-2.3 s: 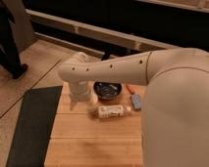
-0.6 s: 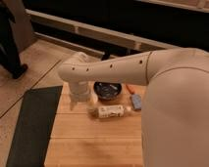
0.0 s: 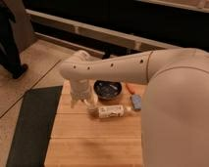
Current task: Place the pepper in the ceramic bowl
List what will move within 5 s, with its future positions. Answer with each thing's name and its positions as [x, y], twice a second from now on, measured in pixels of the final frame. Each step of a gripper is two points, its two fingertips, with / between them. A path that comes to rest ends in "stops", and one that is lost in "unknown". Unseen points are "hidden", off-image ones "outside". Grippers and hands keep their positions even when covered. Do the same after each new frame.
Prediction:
robot's right gripper: [75, 107]/[95, 105] [92, 82]/[111, 81] [97, 76]/[117, 74] [97, 72]/[116, 72] [113, 68]/[130, 68] [124, 71]/[141, 70] [126, 72]/[142, 70] [130, 76]/[145, 73] [132, 82]/[147, 79] [129, 89]/[143, 86] [127, 93]/[140, 89]

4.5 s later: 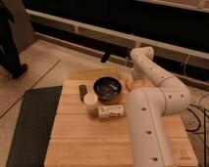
red-orange pepper: [129, 87] [129, 87] [132, 87] [136, 87] [129, 79] [122, 72] [110, 68] [107, 68] [107, 69] [107, 71] [106, 74]
robot's right gripper: [129, 89]/[143, 86] [127, 93]/[140, 89] [131, 93]/[135, 92] [135, 90]/[136, 89] [132, 80]/[133, 80] [119, 76]/[120, 75] [108, 73]/[109, 72] [107, 74]/[108, 73] [107, 74]/[108, 74] [105, 80]/[106, 80] [105, 80]/[106, 80]

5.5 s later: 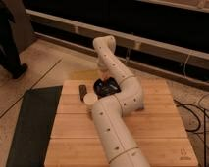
red-orange pepper: [105, 76] [104, 77] [104, 77] [103, 78] [108, 75] [111, 73] [108, 75] [106, 81] [104, 85] [103, 86] [102, 87]
robot's right gripper: [105, 80]/[106, 80] [104, 80]/[105, 80] [103, 82]/[104, 81] [103, 82]/[103, 81] [108, 79]/[109, 79] [110, 77]/[111, 77] [108, 80]/[109, 79] [104, 87]/[105, 86] [100, 93]/[106, 91] stops

